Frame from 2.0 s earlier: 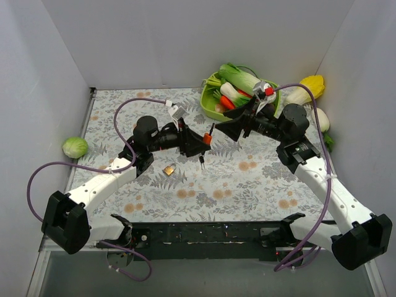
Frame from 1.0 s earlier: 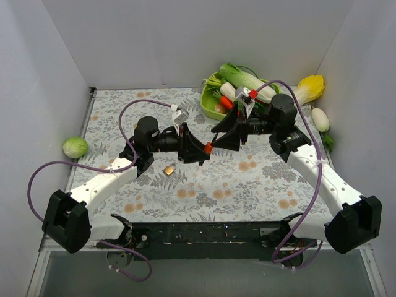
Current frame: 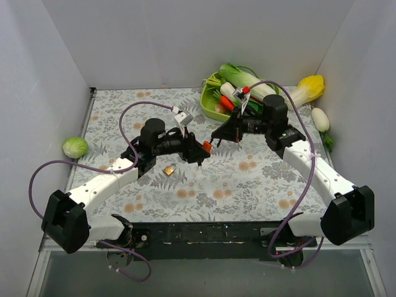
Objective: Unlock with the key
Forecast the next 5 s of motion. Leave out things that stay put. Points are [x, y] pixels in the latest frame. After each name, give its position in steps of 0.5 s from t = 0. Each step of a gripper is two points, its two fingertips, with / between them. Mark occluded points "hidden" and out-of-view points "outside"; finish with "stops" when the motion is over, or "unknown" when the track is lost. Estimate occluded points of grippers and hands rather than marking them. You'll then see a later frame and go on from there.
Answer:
orange padlock: [208, 145] [207, 148] [207, 161] [215, 175] [222, 172] [225, 161] [225, 161] [220, 166] [221, 165] [219, 164] [221, 156]
bunch of black-headed keys: [199, 162] [198, 167] [197, 180] [206, 187] [213, 187] [217, 177] [217, 175] [211, 180] [210, 178] [209, 178] [210, 172]
robot's left gripper: [205, 148]/[210, 153] [202, 152]/[210, 156] [201, 167]/[208, 170] [208, 181]/[216, 182] [218, 178]/[225, 178] [217, 166]/[226, 167] [217, 166]/[224, 168] [213, 172]/[218, 173] [215, 170]/[220, 172] [212, 168]/[217, 170] [211, 158]/[219, 162]
robot's right gripper: [211, 134]/[211, 134] [210, 144]/[214, 141] [220, 136]/[229, 131] [230, 140]/[240, 136] [231, 142]/[241, 138] [234, 142]/[244, 139] [234, 146]/[244, 142] [229, 153]/[237, 150] [224, 158]/[229, 154] [224, 158]/[225, 158] [226, 150]/[226, 150]

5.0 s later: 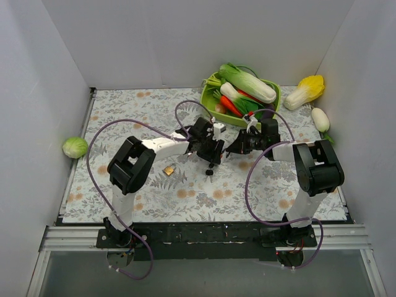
bunch of black-headed keys: [210, 171] [214, 163] stops
robot's left gripper: [211, 158]/[219, 162] [208, 148]/[223, 155] [199, 145]/[217, 155] [164, 156]/[184, 160] [163, 166]/[183, 169] [166, 168]/[185, 170] [168, 174]/[187, 174] [165, 150]/[185, 150] [155, 137]/[173, 133] [158, 138]/[176, 135] [160, 138]/[177, 136]
robot's right gripper: [226, 149]/[226, 149] [229, 146]/[229, 146] [231, 149]/[231, 149] [231, 144]/[239, 143] [220, 147]/[228, 144] [220, 147]/[228, 144] [219, 148]/[227, 145] [204, 147]/[212, 142] [187, 152]/[192, 147] [185, 153]/[190, 149] [188, 151]/[188, 151]

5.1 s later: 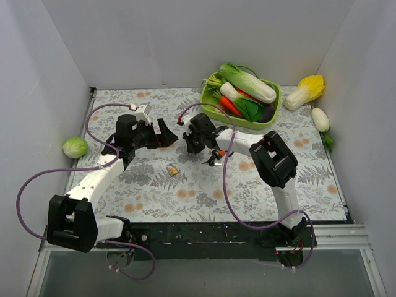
small silver key: [189, 153] [186, 139] [187, 143] [191, 145] [194, 147] [194, 147] [196, 147] [198, 150] [202, 156] [204, 164] [202, 166]
robot's left gripper: [161, 138]/[178, 137] [175, 139]/[186, 142] [189, 144]/[189, 152] [198, 151]/[194, 157] [199, 150]/[196, 154] [200, 152]/[199, 154] [200, 152]/[199, 155] [200, 153]/[200, 154] [202, 155]/[202, 156] [203, 166]/[203, 167] [203, 168]/[203, 169]
robot's right gripper: [188, 151]/[188, 151] [186, 137]/[186, 137] [187, 140]/[187, 140] [190, 142]/[190, 142] [194, 144]/[194, 144] [194, 144]/[194, 144] [195, 144]/[195, 144] [197, 144]/[197, 144] [203, 148]/[203, 138] [204, 158]/[204, 152] [202, 166]/[202, 164]

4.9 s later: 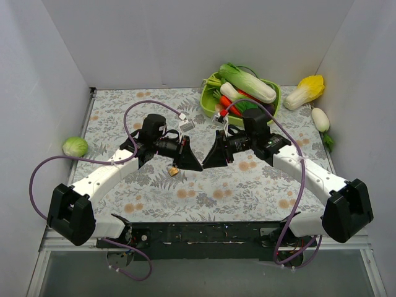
small brass padlock: [173, 170] [173, 170] [173, 170] [173, 170] [173, 170] [173, 170] [173, 170] [173, 170] [173, 170] [175, 168] [186, 153]
small silver key: [202, 166] [202, 167] [201, 166] [200, 165] [204, 164] [205, 164] [209, 166] [210, 166] [211, 168] [211, 168] [202, 175]
robot's left gripper: [202, 169]/[203, 169] [203, 169]/[203, 169] [202, 168]/[203, 170] [200, 162]/[204, 171] [182, 150]/[195, 149] [161, 168]/[178, 159] [162, 172]/[179, 163] [164, 176]/[178, 169] [165, 175]/[176, 170] [172, 170]/[179, 167] [184, 157]/[190, 152]
robot's right gripper: [202, 166]/[202, 163] [201, 166]/[201, 165] [200, 165]/[200, 165] [201, 163]/[201, 163] [206, 163]/[206, 163] [208, 162]/[208, 162] [211, 164]/[211, 164] [212, 163]/[212, 163] [213, 165]/[213, 165] [213, 165]/[213, 165] [206, 173]/[206, 173]

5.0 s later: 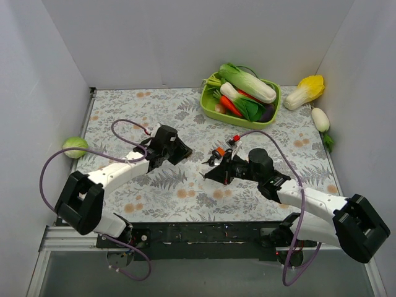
small silver key: [202, 175] [197, 169] [196, 160] [196, 156] stops
robot's right gripper: [205, 174]/[205, 174] [199, 169]/[199, 169] [198, 158]/[198, 158] stops

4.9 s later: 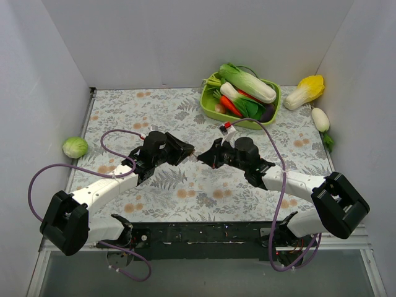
robot's right gripper: [198, 156]/[198, 156] [198, 156]/[198, 156] [197, 153]/[197, 153] [195, 152]/[195, 152] [194, 151]/[194, 151] [193, 151]/[193, 151] [192, 149]/[192, 149] [195, 151]/[198, 150] [197, 165]/[204, 162] [193, 159]/[199, 156] [191, 153]/[194, 152]

